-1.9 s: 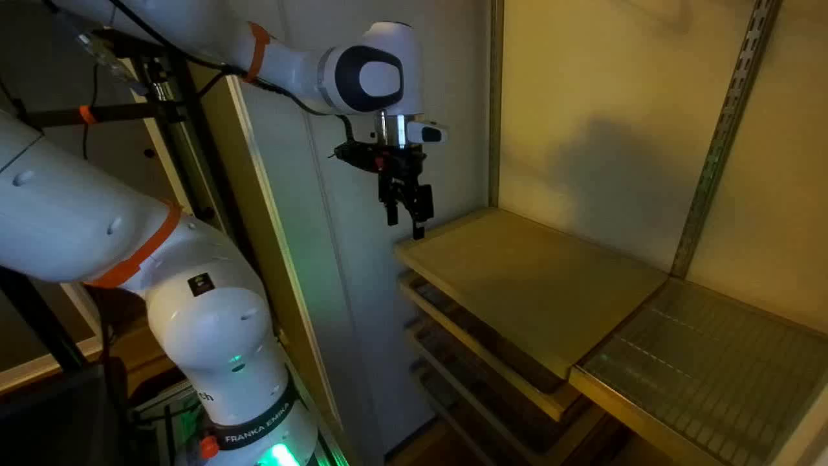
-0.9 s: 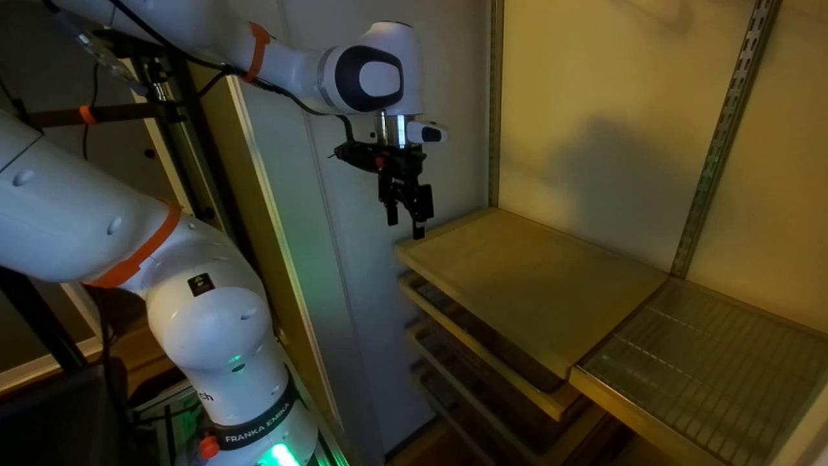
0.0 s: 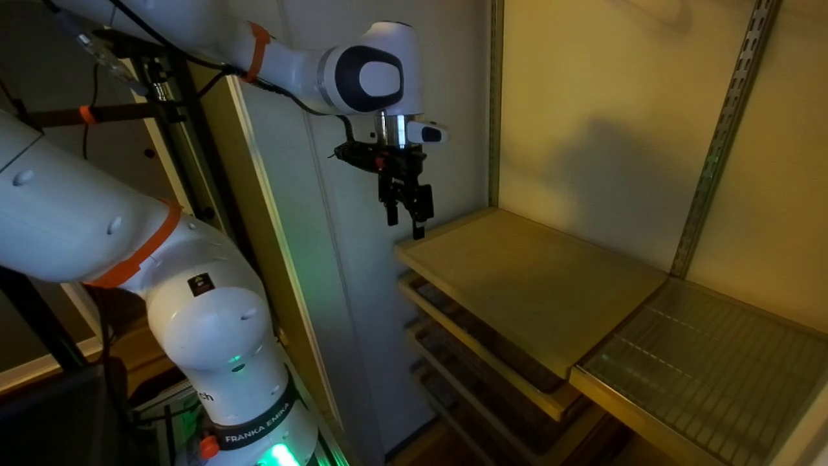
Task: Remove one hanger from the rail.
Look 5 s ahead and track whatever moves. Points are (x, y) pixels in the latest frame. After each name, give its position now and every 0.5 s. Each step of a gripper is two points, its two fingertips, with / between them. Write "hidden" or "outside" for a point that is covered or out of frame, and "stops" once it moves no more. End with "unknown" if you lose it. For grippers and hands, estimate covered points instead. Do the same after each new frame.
gripper: (419, 240)/(395, 228) (419, 240)/(395, 228) (424, 237)/(399, 225) (460, 186)/(430, 181) (469, 93)/(434, 100) (474, 8)/(434, 29) outside outside outside outside outside

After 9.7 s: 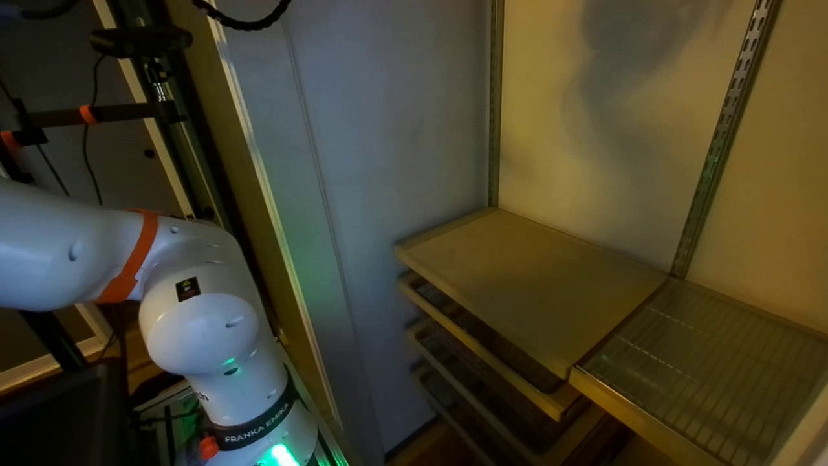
white plastic hanger: hidden hidden hidden (477, 17) (484, 73) (496, 113) (506, 108) (502, 123) (502, 156) (508, 195) (521, 232)
gripper: outside outside outside outside (419, 45)/(417, 50) (439, 85)/(438, 89) (449, 76)/(448, 80) (450, 94)/(449, 98) (462, 137)/(461, 140) (467, 179)/(466, 182) (480, 213)/(479, 216)

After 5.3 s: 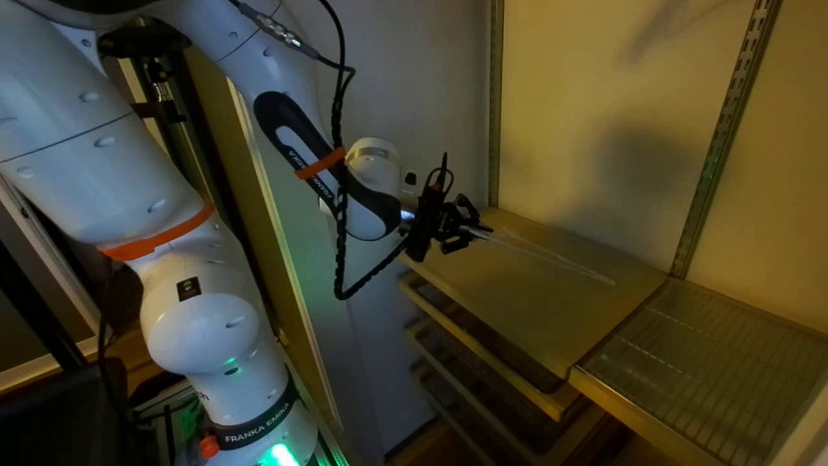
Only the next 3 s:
white plastic hanger: (530, 251) (532, 263) (510, 269) (510, 289) stops
gripper: (490, 230)/(488, 236) (490, 233)/(476, 257) (472, 242)/(441, 267) (514, 240)/(472, 258) (498, 253)/(451, 251) (472, 216)/(429, 198) (482, 182)/(448, 160)

